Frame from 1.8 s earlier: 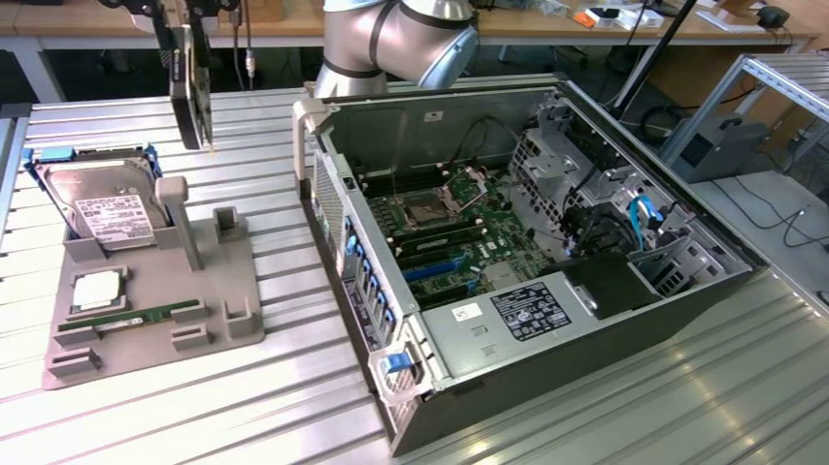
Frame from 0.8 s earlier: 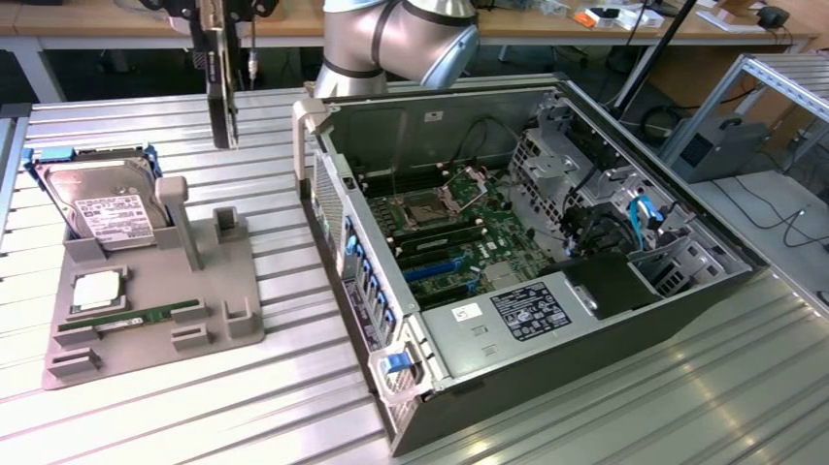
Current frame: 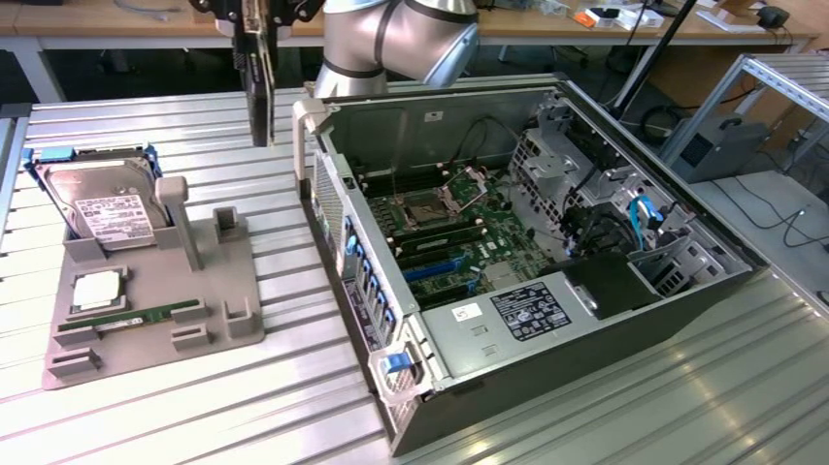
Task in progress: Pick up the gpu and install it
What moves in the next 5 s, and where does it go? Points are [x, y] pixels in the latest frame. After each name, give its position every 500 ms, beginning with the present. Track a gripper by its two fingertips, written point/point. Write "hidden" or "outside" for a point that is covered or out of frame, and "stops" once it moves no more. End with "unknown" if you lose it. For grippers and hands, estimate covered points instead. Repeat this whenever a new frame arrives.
graphics card: [260, 76] [272, 76] [283, 75] [295, 75] [307, 75] [317, 78] [325, 82] [333, 86] [342, 92] [359, 98] [380, 100]
gripper: [266, 62]/[243, 60] [280, 62]/[257, 61] [295, 63]/[273, 61] [305, 64]/[284, 62] [318, 64]/[297, 62] [327, 65]/[306, 63] [334, 68]/[314, 66] [342, 73]/[323, 71] [352, 80]/[333, 77] [365, 83]/[347, 81] [386, 88]/[369, 86]

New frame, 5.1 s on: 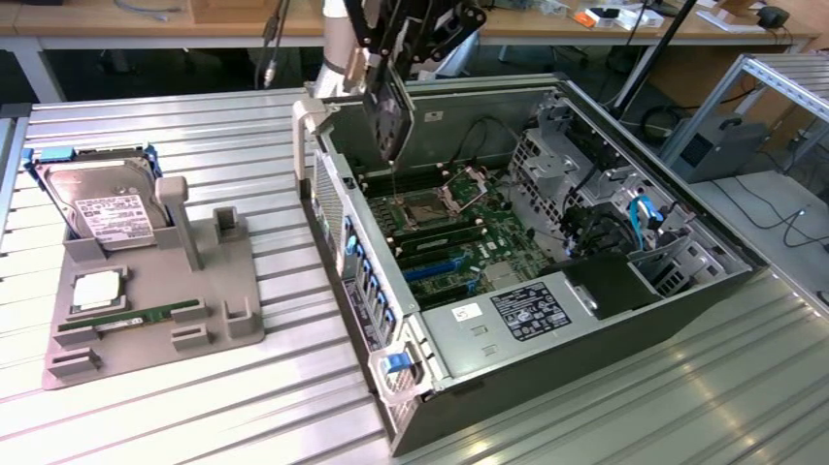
graphics card: [385, 101] [402, 104] [419, 106] [430, 107] [431, 107] [438, 110] [446, 114] [449, 122] [451, 130] [454, 137] [456, 141]
gripper: [390, 90]/[374, 87] [410, 93]/[394, 90] [418, 94]/[402, 92] [435, 94]/[419, 94] [436, 94]/[420, 94] [442, 96]/[426, 96] [453, 100]/[439, 100] [455, 110]/[441, 110] [457, 121]/[443, 121] [459, 128]/[445, 128] [460, 131]/[446, 132]

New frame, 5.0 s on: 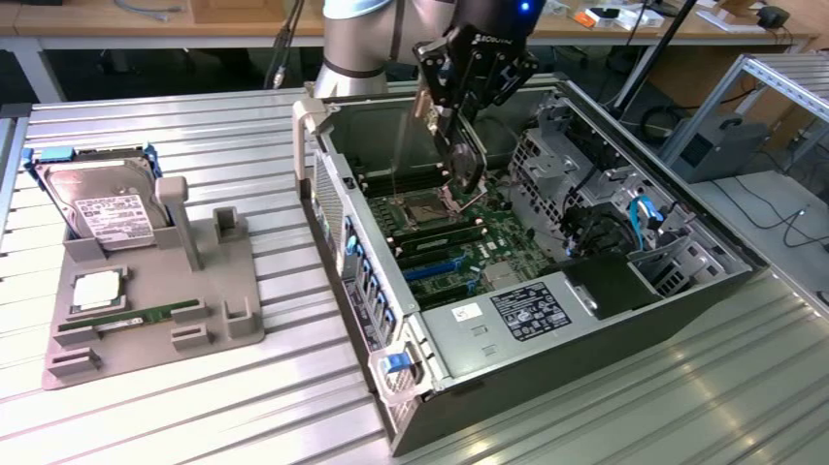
graphics card: [456, 141] [457, 144] [459, 149] [461, 155] [476, 159] [491, 163] [499, 165] [503, 166] stops
gripper: [460, 131]/[446, 132] [462, 136]/[448, 137] [463, 140]/[450, 141] [465, 146]/[452, 147] [479, 152]/[467, 153] [493, 156]/[481, 157] [510, 163]/[499, 164] [516, 165]/[506, 166] stops

